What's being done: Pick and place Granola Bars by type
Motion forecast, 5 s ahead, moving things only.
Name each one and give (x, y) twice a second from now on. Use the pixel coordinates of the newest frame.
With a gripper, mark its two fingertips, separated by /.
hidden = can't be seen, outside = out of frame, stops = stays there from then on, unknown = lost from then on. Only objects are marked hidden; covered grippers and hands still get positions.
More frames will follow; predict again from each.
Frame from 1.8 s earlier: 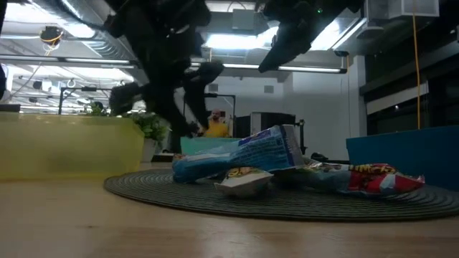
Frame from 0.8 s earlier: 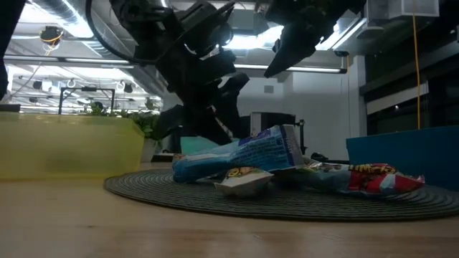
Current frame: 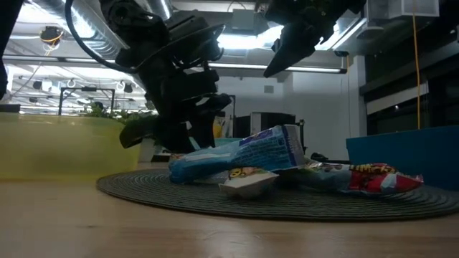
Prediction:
blue and purple granola bar: (204, 158) (195, 158) (195, 158) (195, 158) (195, 158) (195, 158) (198, 138) (202, 113) (204, 82) (203, 34) (217, 25)
light blue and red granola bar: (348, 178) (337, 177) (337, 177) (337, 177) (337, 177) (337, 177) (334, 177) (330, 176) stops
blue and purple granola bar: (238, 155) (230, 156) (230, 156) (230, 156) (230, 156) (230, 156) (228, 156) (226, 156) stops
round dark woven placemat: (280, 193) (264, 192) (264, 192) (264, 192) (264, 192) (264, 192) (259, 192) (254, 191) (249, 191) stops
robot's left gripper: (210, 164)/(198, 171) (197, 147)/(184, 152) (194, 149)/(179, 154) (198, 149)/(186, 154) (197, 152)/(184, 157) (195, 160)/(183, 163) (190, 161)/(187, 162) (187, 136)/(186, 137) (195, 57)/(195, 57) (183, 23)/(183, 23) (203, 5)/(203, 5)

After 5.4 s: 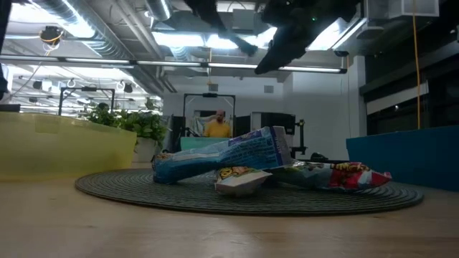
blue and purple granola bar: (238, 42) (247, 98) (245, 126) hidden hidden hidden hidden hidden hidden hidden hidden
robot's left gripper: (223, 32)/(224, 32) (233, 85)/(234, 85) (234, 113)/(234, 113) (231, 137)/(231, 137) (226, 141)/(227, 141) (217, 94)/(218, 94) (202, 10)/(201, 2) outside outside outside outside
robot's right gripper: (257, 73)/(256, 74) (270, 60)/(270, 60) (276, 62)/(276, 62) (276, 62)/(276, 62) (276, 62)/(276, 62) (281, 66)/(280, 67) (276, 57)/(275, 58) (274, 25)/(268, 30) (269, 40)/(248, 47) (298, 138)/(263, 130) (282, 156)/(246, 145)

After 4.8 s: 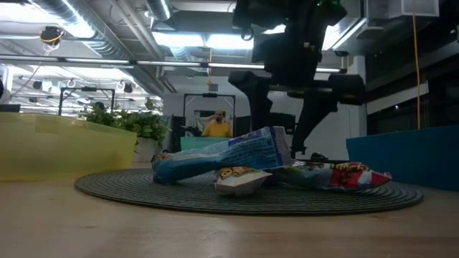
light blue and red granola bar: hidden hidden hidden hidden (213, 73) (217, 18) (223, 7) hidden hidden hidden (223, 1)
robot's right gripper: (293, 150)/(256, 141) (278, 167)/(241, 155) (265, 170)/(247, 164) (241, 155)/(238, 154) (217, 78)/(217, 78) (222, 24)/(222, 24) outside outside outside stops

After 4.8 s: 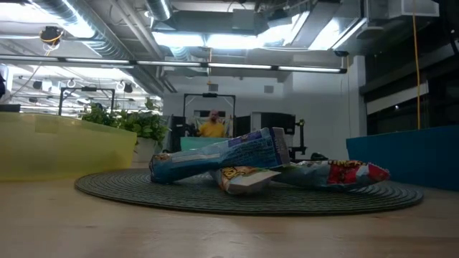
light blue and red granola bar: hidden (219, 1) (195, 5) (153, 12) (134, 14) (114, 27) (84, 71) (69, 111) (70, 122) hidden hidden
robot's left gripper: outside outside outside outside outside (126, 9)/(126, 8) (101, 57)/(101, 56) (88, 105)/(88, 105) (92, 123)/(93, 123) (100, 134)/(102, 135) (132, 105)/(137, 103)
robot's right gripper: outside outside outside/(241, 5) (255, 4)/(254, 9) outside outside outside outside outside outside outside

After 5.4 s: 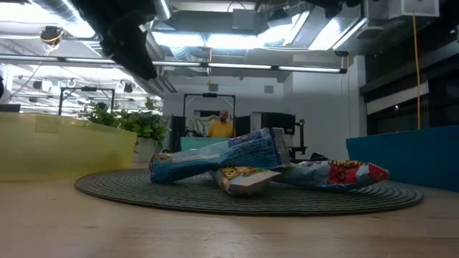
light blue and red granola bar: (327, 176) (327, 176) (326, 175) (324, 173) (322, 155) (319, 134) (310, 102) (272, 25) hidden hidden hidden
robot's left gripper: (149, 79)/(155, 77) (150, 77)/(153, 77) (151, 78)/(151, 78) (151, 78)/(148, 79) (151, 79)/(147, 79) (151, 78)/(147, 79) (154, 76)/(151, 75) (172, 22)/(168, 13) outside outside outside
robot's right gripper: outside outside/(316, 1) (317, 34)/(312, 52) (350, 111)/(341, 136) (355, 172)/(348, 181) (355, 179)/(353, 181) (338, 96)/(337, 97) (296, 32)/(297, 33) outside outside outside

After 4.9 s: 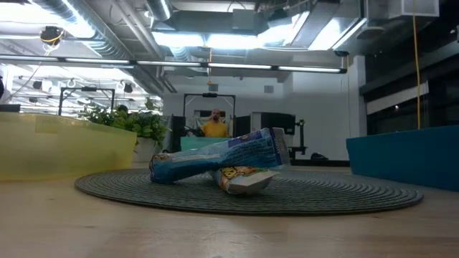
light blue and red granola bar: hidden hidden hidden hidden hidden hidden (172, 39) (107, 74) (65, 93) (57, 102) hidden
robot's left gripper: outside outside outside outside outside outside (156, 22)/(156, 22) (94, 53)/(94, 52) (54, 74)/(53, 74) (59, 92)/(59, 93) (56, 110)/(54, 113)
robot's right gripper: outside outside outside outside outside outside outside/(265, 2) (255, 15)/(255, 19) (256, 15)/(256, 20) (255, 13)/(255, 19) (254, 11)/(254, 17)

